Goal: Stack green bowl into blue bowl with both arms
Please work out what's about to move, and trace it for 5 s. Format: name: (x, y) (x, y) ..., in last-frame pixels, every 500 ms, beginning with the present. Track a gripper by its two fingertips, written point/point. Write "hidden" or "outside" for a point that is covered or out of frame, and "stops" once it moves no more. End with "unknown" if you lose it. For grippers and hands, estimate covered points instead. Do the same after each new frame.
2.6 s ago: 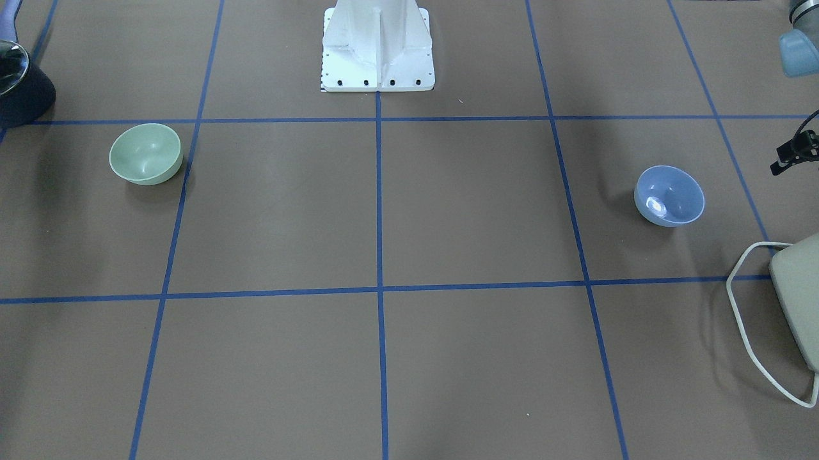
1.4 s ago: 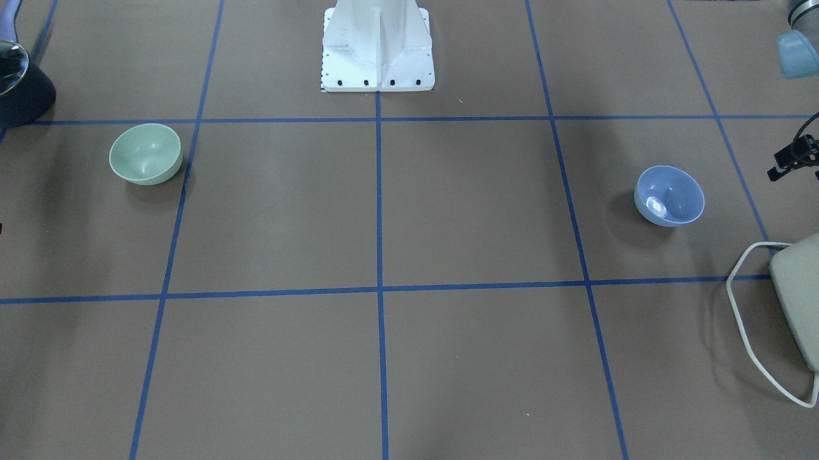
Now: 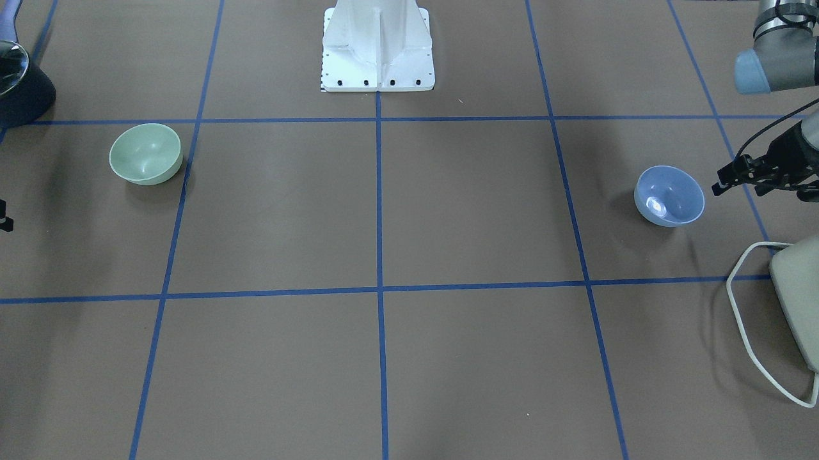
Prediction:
blue bowl: (669, 195) (669, 195) (669, 196) (667, 198) (664, 200) (661, 202) (652, 204) (634, 206) (562, 205) (497, 204) (451, 200)
robot's left gripper: (756, 193)/(715, 192) (731, 194)/(694, 193) (714, 199)/(684, 198) (706, 201)/(686, 200) (699, 201)/(684, 201) (688, 202)/(685, 202) (685, 202)/(683, 202) (666, 202)/(665, 202) (599, 202)/(598, 203) (512, 194)/(510, 195) (453, 183)/(452, 184)
robot's right gripper: (10, 227)/outside (14, 227)/outside (15, 227)/outside (16, 227)/outside (16, 227)/outside (16, 227)/outside (16, 227)/outside (17, 226)/outside (39, 220)/outside (79, 197)/(31, 218) (74, 186)/(27, 209)

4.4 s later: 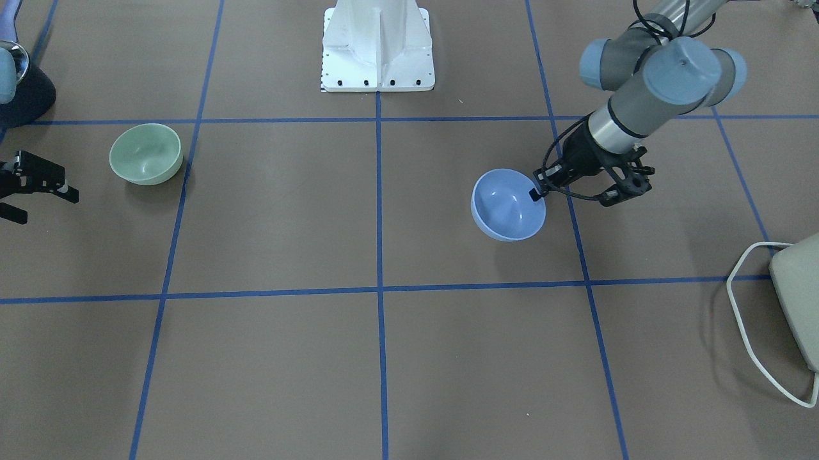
blue bowl: (508, 204) (462, 201) (416, 197) (381, 197) (375, 205) stops
robot's left gripper: (534, 197)/(532, 197) (463, 186)/(461, 187) (427, 180)/(425, 180) (410, 186)/(409, 186) (403, 197)/(402, 197) (401, 199)/(400, 199) (405, 197)/(396, 199) (411, 193)/(388, 198) stops
robot's right gripper: (77, 200)/(28, 219) (73, 190)/(26, 213) (98, 173)/(56, 196) (116, 165)/(80, 186) (126, 163)/(89, 184) (128, 164)/(88, 186) (131, 163)/(91, 185) (140, 161)/(103, 181) (136, 164)/(110, 178) (133, 166)/(115, 176) (131, 169)/(118, 176)

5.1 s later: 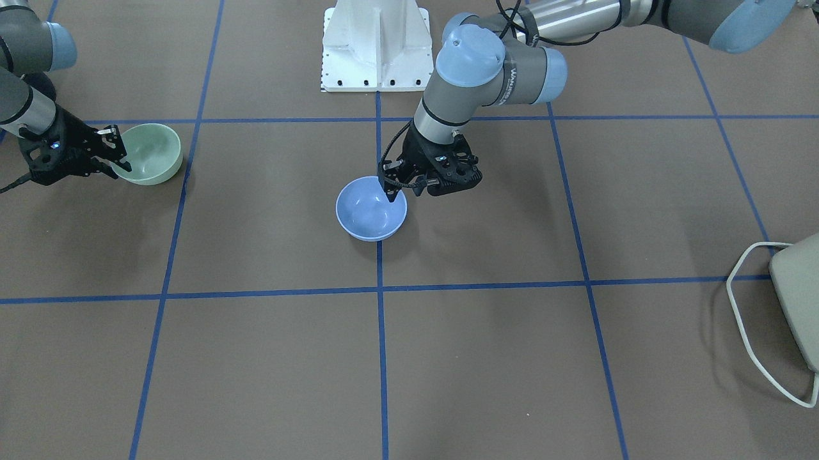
green bowl: (146, 153) (153, 156) (155, 157) (167, 163) (193, 173) (254, 177) (315, 181) (351, 187) (375, 192) stops
robot's left gripper: (414, 193)/(390, 198) (418, 195)/(393, 200) (420, 196)/(395, 202) (442, 195)/(414, 199) (493, 192)/(463, 193) (536, 190)/(504, 190) (582, 188)/(548, 187) (615, 186)/(579, 182) stops
robot's right gripper: (131, 170)/(119, 176) (128, 172)/(126, 173) (129, 173)/(127, 174) (133, 180)/(131, 181) (162, 192)/(160, 193) (212, 204)/(210, 206) (283, 200)/(281, 201) (325, 201)/(322, 202) (343, 207)/(341, 208) stops

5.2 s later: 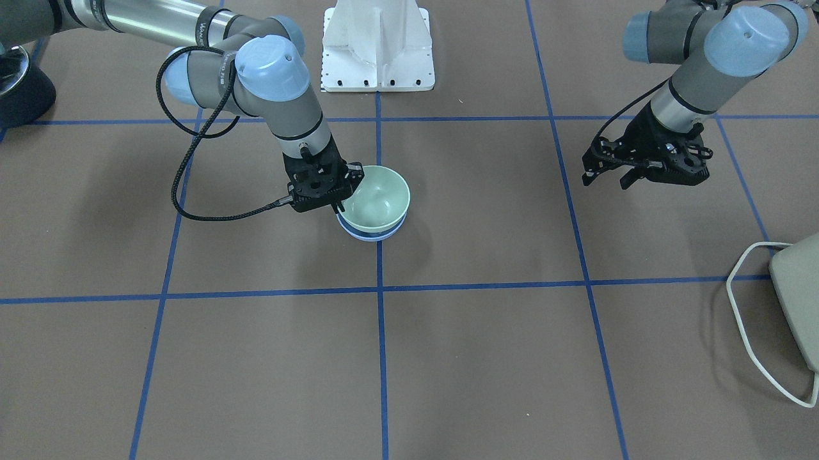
robot's left gripper: (620, 186)/(585, 182) (620, 186)/(585, 183) (620, 187)/(585, 183) (620, 188)/(585, 184) (620, 188)/(585, 184) (620, 188)/(585, 185) (620, 188)/(585, 184) (620, 188)/(584, 184) (620, 187)/(585, 184) (621, 187)/(586, 184) (665, 186)/(623, 180)
robot's right gripper: (342, 212)/(340, 213) (343, 212)/(341, 213) (343, 213)/(341, 214) (344, 214)/(341, 215) (342, 216)/(340, 216) (342, 216)/(340, 216) (352, 212)/(327, 219) (360, 206)/(315, 219) (361, 205)/(315, 218) (362, 197)/(314, 212) (325, 201)/(274, 214)

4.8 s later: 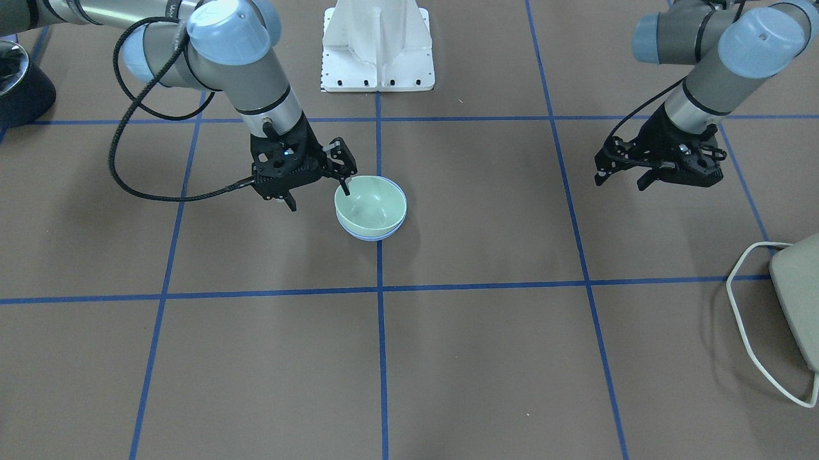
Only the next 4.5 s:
robot's left gripper: (637, 188)/(598, 183) (711, 186)/(665, 178) (781, 182)/(731, 174) outside/(769, 165) outside/(793, 151) outside/(792, 147) stops
robot's right gripper: (346, 197)/(297, 211) (285, 213)/(233, 223) (167, 220)/(112, 229) (68, 210)/(11, 216) (10, 193)/outside outside outside stops

